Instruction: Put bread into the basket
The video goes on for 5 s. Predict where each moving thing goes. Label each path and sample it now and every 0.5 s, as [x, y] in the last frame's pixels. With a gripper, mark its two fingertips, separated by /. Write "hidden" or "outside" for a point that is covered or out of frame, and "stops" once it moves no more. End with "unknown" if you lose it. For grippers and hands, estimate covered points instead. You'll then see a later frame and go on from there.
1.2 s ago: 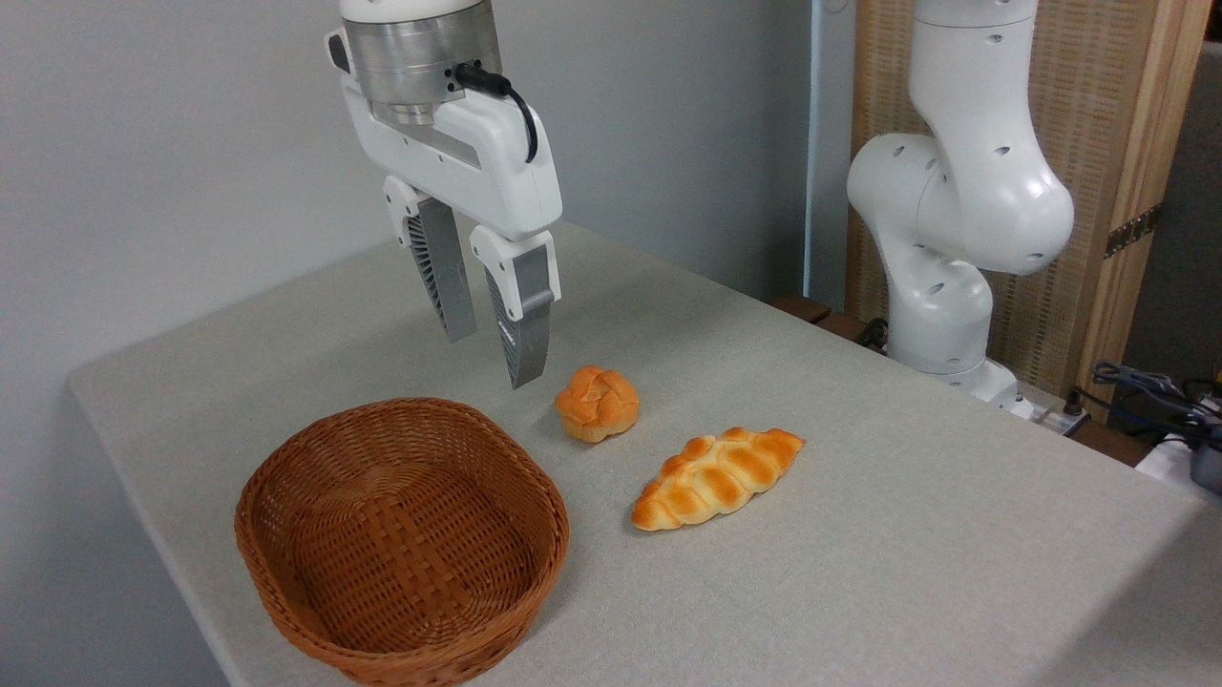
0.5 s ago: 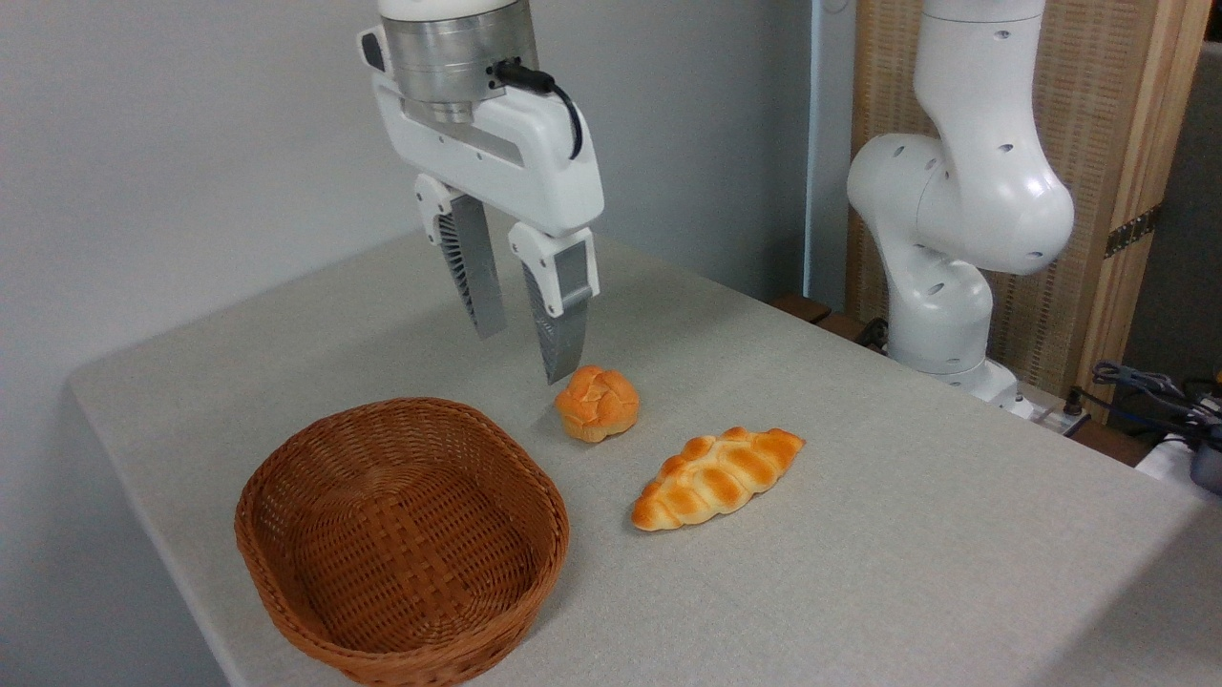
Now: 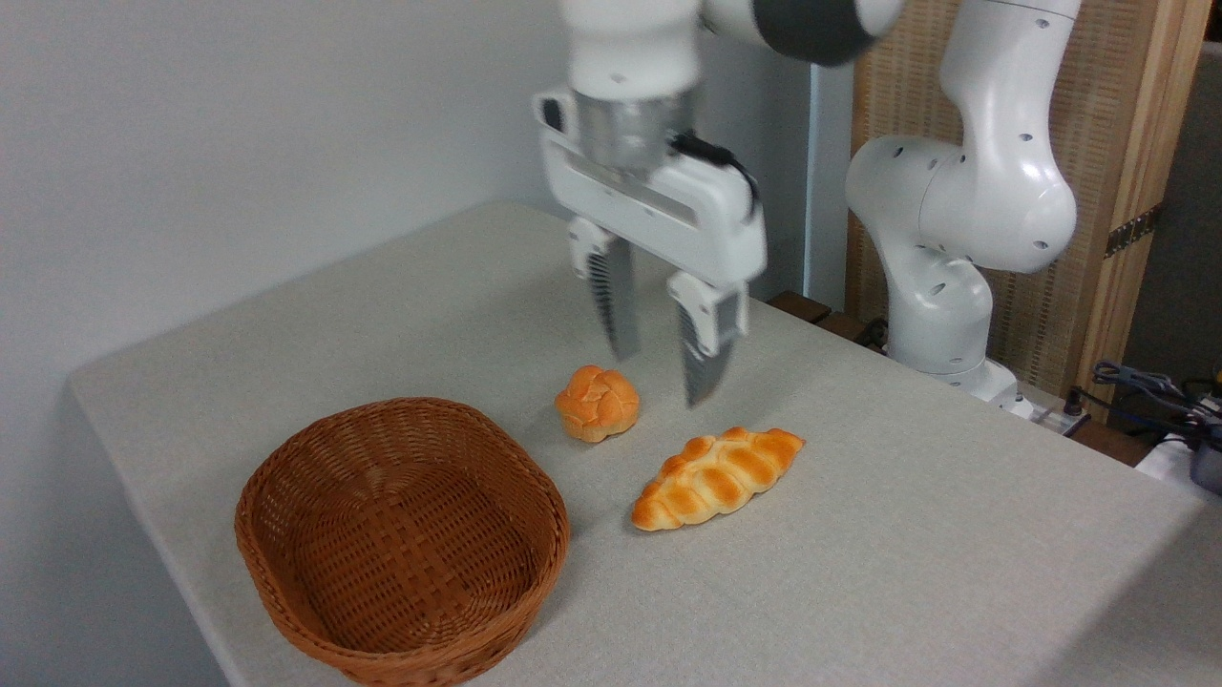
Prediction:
long braided bread loaf: [718, 477] [718, 477] [718, 477] [718, 477] [718, 477] [718, 479] [701, 462] [561, 468] [423, 493] [415, 558] [435, 582]
robot gripper: [626, 357]/[699, 403] [691, 400]/[754, 450] [708, 427]/[761, 478] [719, 439]/[762, 489] [720, 446]/[759, 497] [728, 457]/[752, 487] [713, 434]/[737, 462] [580, 435]/[604, 466] [447, 452]/[471, 489] [423, 489]/[454, 545] [422, 462]/[459, 523]

